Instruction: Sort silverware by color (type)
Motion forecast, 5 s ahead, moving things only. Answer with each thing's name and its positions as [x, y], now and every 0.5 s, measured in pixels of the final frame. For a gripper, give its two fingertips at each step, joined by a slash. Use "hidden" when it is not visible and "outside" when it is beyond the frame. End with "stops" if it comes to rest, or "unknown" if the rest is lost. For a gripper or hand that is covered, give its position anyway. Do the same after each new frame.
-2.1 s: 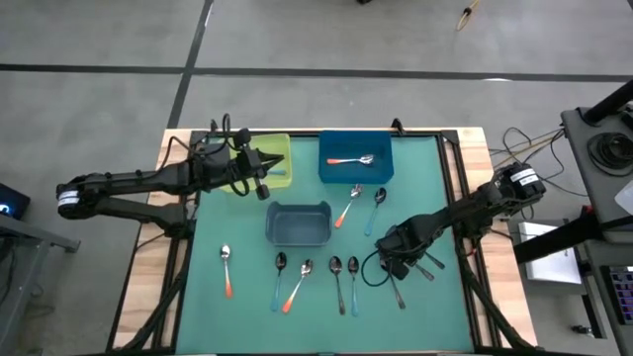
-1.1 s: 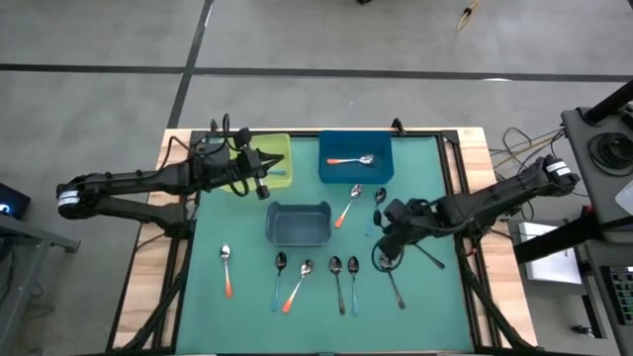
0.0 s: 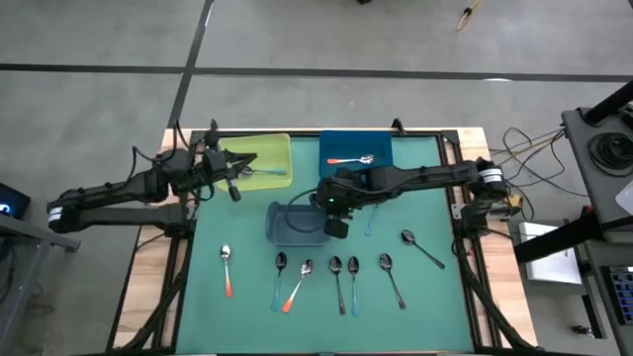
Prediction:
robot's left gripper: [257, 155]/[257, 155] [256, 155]/[256, 155] [256, 155]/[256, 155] [257, 155]/[257, 155] [257, 155]/[257, 155] [257, 155]/[257, 155] [257, 155]/[257, 155] [258, 161]/[258, 161] [264, 183]/[264, 183] [258, 209]/[258, 209] [241, 243]/[241, 243]
robot's right gripper: [328, 208]/[328, 208] [316, 210]/[316, 210] [304, 211]/[304, 211] [298, 217]/[298, 217] [298, 219]/[298, 219] [298, 220]/[298, 218] [301, 218]/[301, 215] [317, 214]/[317, 212] [331, 203]/[331, 201] [342, 196]/[342, 194] [343, 179]/[343, 177]

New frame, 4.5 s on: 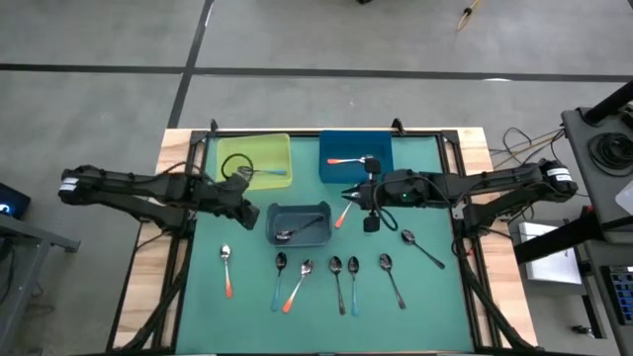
orange-handled spoon: [226, 271] [226, 271] [226, 271] [226, 271] [226, 271] [225, 271] [222, 271] [219, 269] [219, 264] [230, 236] [246, 197]
robot's left gripper: [258, 211]/[258, 211] [239, 244]/[239, 244] [228, 258]/[228, 258] [222, 259]/[228, 261] [219, 258]/[227, 260] [219, 257]/[226, 259] [220, 257]/[224, 258] [222, 258]/[222, 258] [227, 249]/[227, 249] [246, 236]/[246, 236] [264, 188]/[264, 188]
robot's right gripper: [342, 195]/[342, 193] [343, 178]/[343, 176] [342, 168]/[342, 166] stops

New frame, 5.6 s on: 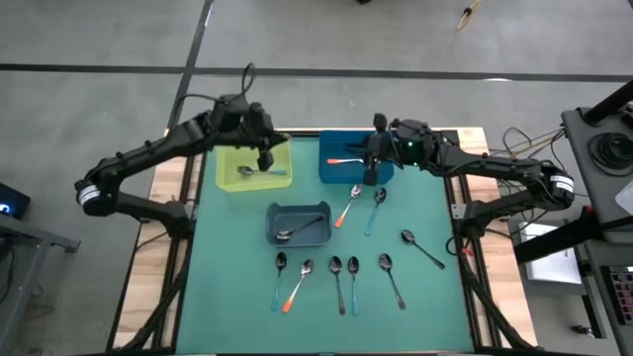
orange-handled spoon: [279, 134] [285, 133] [286, 132] [288, 131] [290, 130] [293, 129] [294, 129] [294, 129] [305, 130] [332, 132] [349, 132]
robot's left gripper: [288, 139]/[288, 139] [292, 139]/[292, 139] [284, 127]/[284, 127] [287, 128]/[287, 128] [289, 129]/[289, 129] [296, 128]/[296, 128] [297, 128]/[297, 128] [297, 122]/[298, 126] [280, 99]/[283, 107] stops
robot's right gripper: [344, 147]/[344, 146] [329, 141]/[329, 140] [310, 128]/[310, 126] [304, 125]/[304, 123] [298, 129]/[300, 119] [293, 131]/[294, 119] [293, 124]/[293, 123] [294, 120]/[294, 120] [320, 106]/[320, 106] [340, 114]/[340, 114] [370, 123]/[370, 123]

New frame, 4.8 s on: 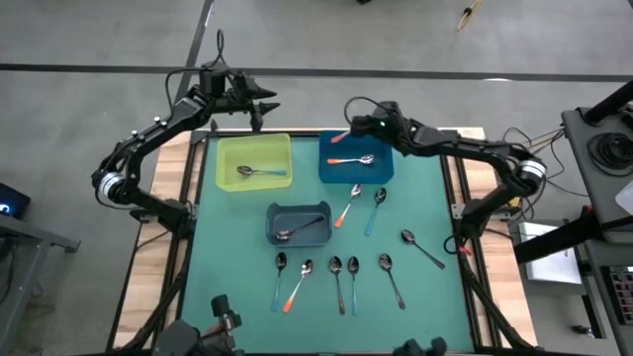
orange-handled spoon: [350, 132] [348, 133] [346, 135] [344, 137] [344, 141] [344, 143] stops
robot's left gripper: [276, 96]/[279, 104] [276, 96]/[279, 105] [275, 96]/[278, 105] [274, 95]/[277, 104] [274, 95]/[277, 104] [274, 95]/[277, 104] [274, 97]/[277, 105] [275, 101]/[278, 108] [291, 127]/[292, 135] [299, 144]/[299, 153] [301, 154]/[299, 163]
robot's right gripper: [365, 119]/[365, 119] [363, 124]/[363, 124] [355, 127]/[355, 127] [355, 127]/[355, 127] [356, 129]/[357, 129] [355, 130]/[359, 130] [359, 131]/[364, 131] [361, 131]/[366, 131] [345, 130]/[348, 128] [356, 174]/[359, 172] [382, 230]/[383, 227]

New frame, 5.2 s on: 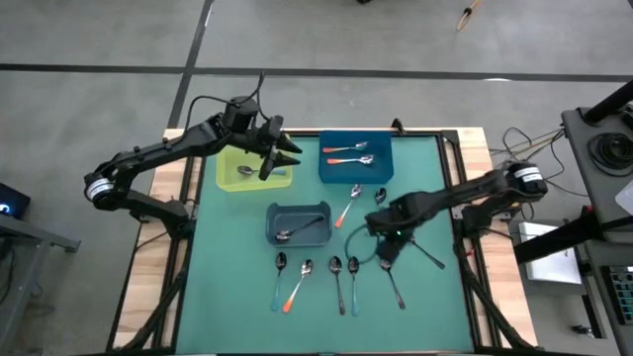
black spoon: [422, 249] [422, 249] [422, 249] [422, 250] [419, 249] [408, 240] hidden hidden hidden hidden [302, 212]
robot's left gripper: [301, 153]/[300, 162] [302, 152]/[301, 161] [302, 150]/[301, 159] [303, 149]/[302, 158] [303, 149]/[302, 159] [303, 148]/[301, 158] [299, 150]/[298, 159] [282, 146]/[281, 156] [271, 145]/[271, 155] stops
robot's right gripper: [395, 245]/[397, 242] [418, 249]/[422, 246] [415, 250]/[421, 243] [415, 249]/[418, 245] [415, 248]/[415, 247] [396, 229]/[397, 229] [368, 206]/[369, 206] [338, 188]/[338, 188] [307, 193]/[307, 193] [294, 206]/[294, 206] [297, 214]/[297, 214]

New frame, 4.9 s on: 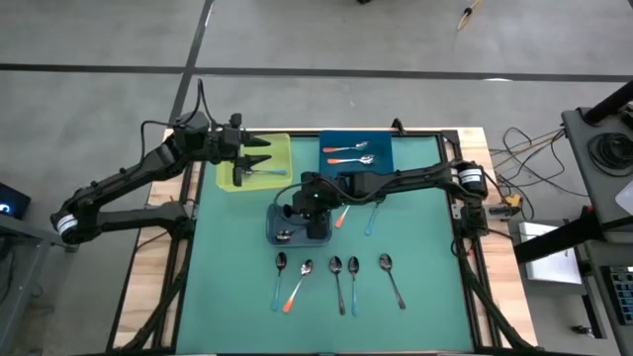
robot's left gripper: [271, 145]/[271, 155] [271, 145]/[271, 155] [271, 145]/[271, 155] [271, 145]/[271, 155] [271, 145]/[271, 155] [271, 145]/[271, 155] [264, 138]/[268, 147] [273, 139]/[275, 149] [269, 131]/[273, 141] [265, 126]/[269, 136] [257, 125]/[262, 133]
robot's right gripper: [295, 213]/[295, 213] [297, 217]/[297, 217] [297, 217]/[297, 216] [297, 216]/[297, 216] [297, 217]/[297, 214] [298, 215]/[298, 211] [312, 173]/[312, 169] [326, 143]/[326, 141] [332, 136]/[332, 134] [344, 140]/[344, 138] [342, 131]/[342, 128]

